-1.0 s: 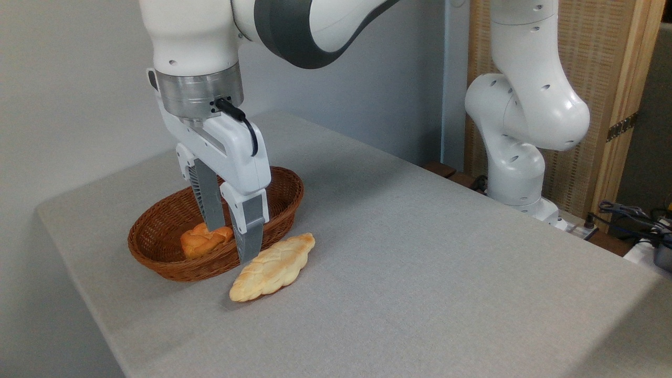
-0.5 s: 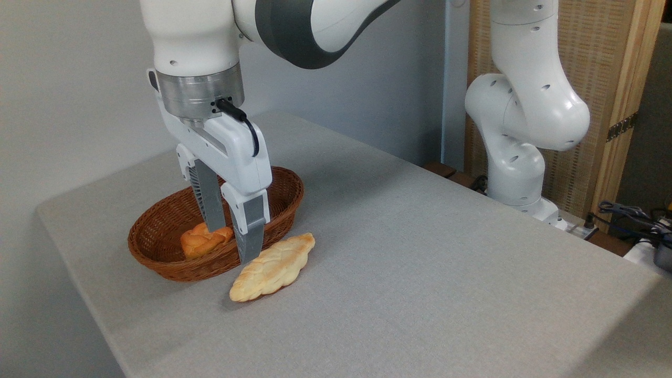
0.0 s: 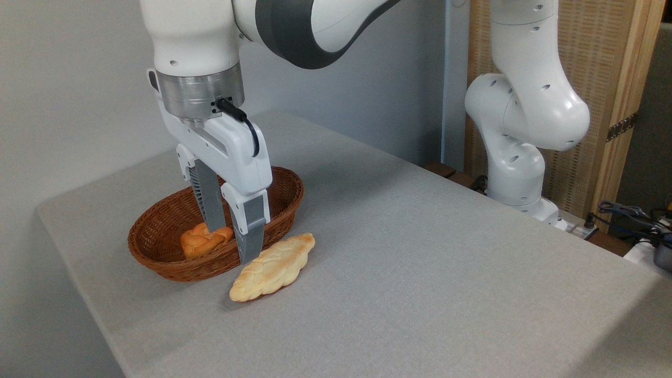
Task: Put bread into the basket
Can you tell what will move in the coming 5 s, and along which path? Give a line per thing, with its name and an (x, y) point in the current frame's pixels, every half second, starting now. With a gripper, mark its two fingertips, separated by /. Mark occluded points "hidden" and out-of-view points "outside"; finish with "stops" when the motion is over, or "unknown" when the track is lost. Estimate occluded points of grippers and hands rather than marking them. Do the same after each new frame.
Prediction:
robot gripper: (217, 229)/(250, 260) (217, 229)/(250, 260) (217, 229)/(250, 260) (218, 229)/(250, 261) (232, 238)/(265, 269) (249, 254)/(284, 284) (242, 265)/(277, 293) (234, 276)/(270, 302) (228, 277)/(265, 304) (230, 278)/(267, 305) (236, 282)/(273, 310)

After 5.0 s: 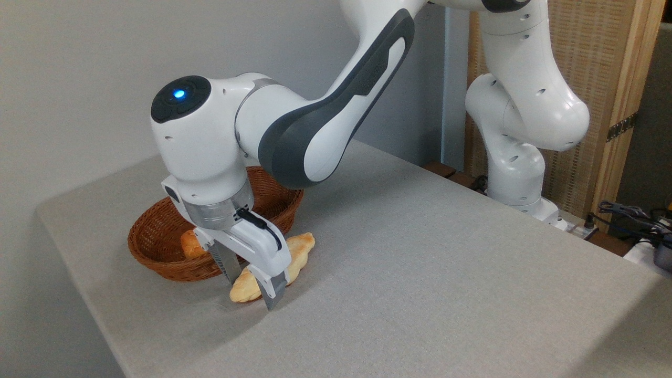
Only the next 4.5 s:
long pale bread: (273, 268) (274, 269) (274, 269) (273, 269) (271, 267) (263, 244) (239, 206) (226, 205) (219, 214) (225, 219)
robot gripper: (236, 282)/(273, 310) (239, 286)/(270, 306) (244, 289)/(265, 301) (242, 285)/(260, 297) (238, 273)/(257, 286) (228, 242)/(248, 255) (205, 200)/(222, 213) (193, 198)/(208, 211) (186, 205)/(201, 220) (176, 201)/(201, 227)

